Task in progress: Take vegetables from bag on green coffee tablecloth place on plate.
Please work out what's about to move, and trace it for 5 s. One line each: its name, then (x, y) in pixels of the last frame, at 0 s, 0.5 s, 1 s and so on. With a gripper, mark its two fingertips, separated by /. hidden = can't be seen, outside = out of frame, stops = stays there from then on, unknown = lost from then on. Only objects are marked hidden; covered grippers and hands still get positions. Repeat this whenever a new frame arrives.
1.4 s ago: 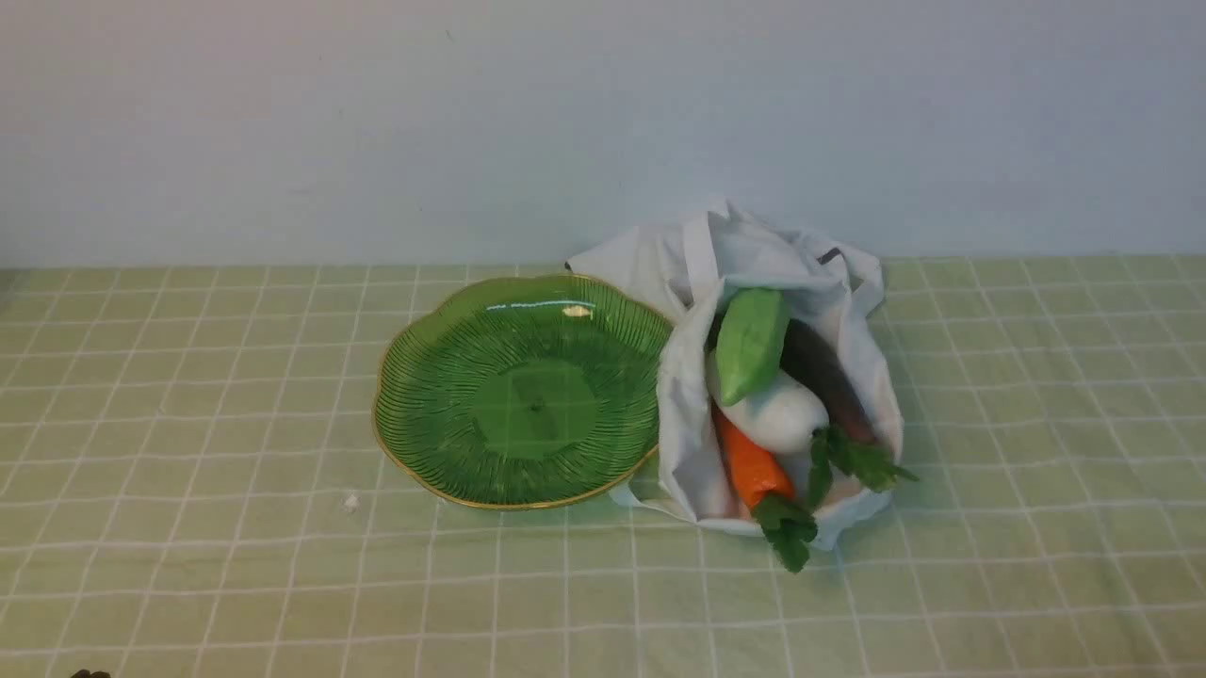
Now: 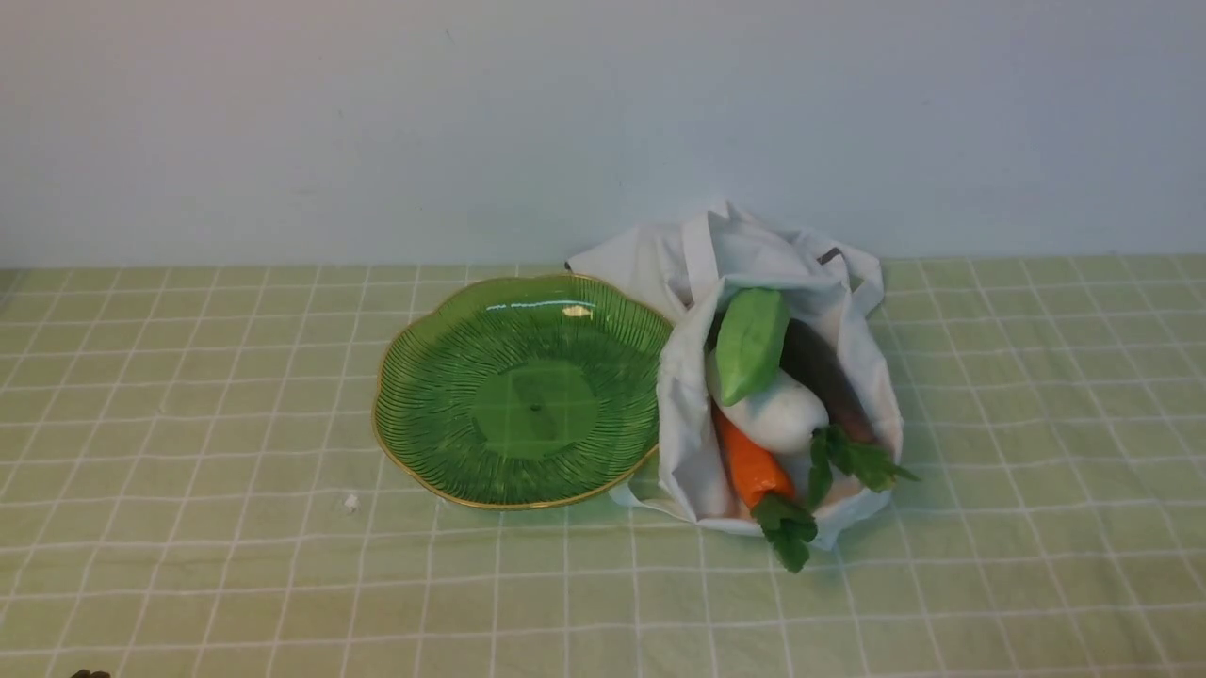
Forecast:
light green gourd: (750, 345) (750, 345) (750, 345) (750, 345) (750, 345) (753, 346) (711, 363) (639, 391) (567, 418) (513, 416) (517, 416)
robot's right gripper: outside outside outside (1081, 497)/(1083, 497) (774, 392)/(818, 402) (725, 335)/(789, 353) (764, 317)/(818, 328) (595, 374)/(654, 364) (533, 418)/(587, 399) (588, 343)/(649, 324) (742, 156)/(752, 154)

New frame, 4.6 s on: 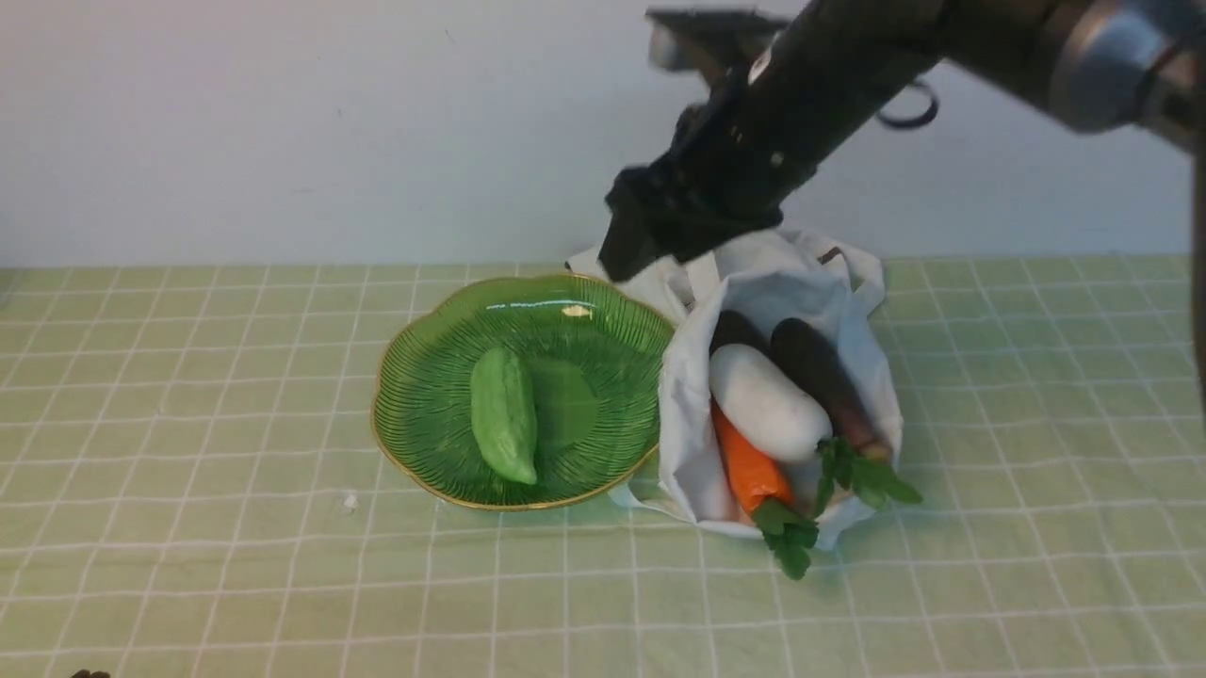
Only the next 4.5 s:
light green gourd: (503, 414) (520, 416) (530, 416) (518, 416) stops
robot's right gripper: (609, 272)/(666, 256) (785, 150)/(788, 149) (1129, 338)/(1130, 338) outside outside outside outside outside stops

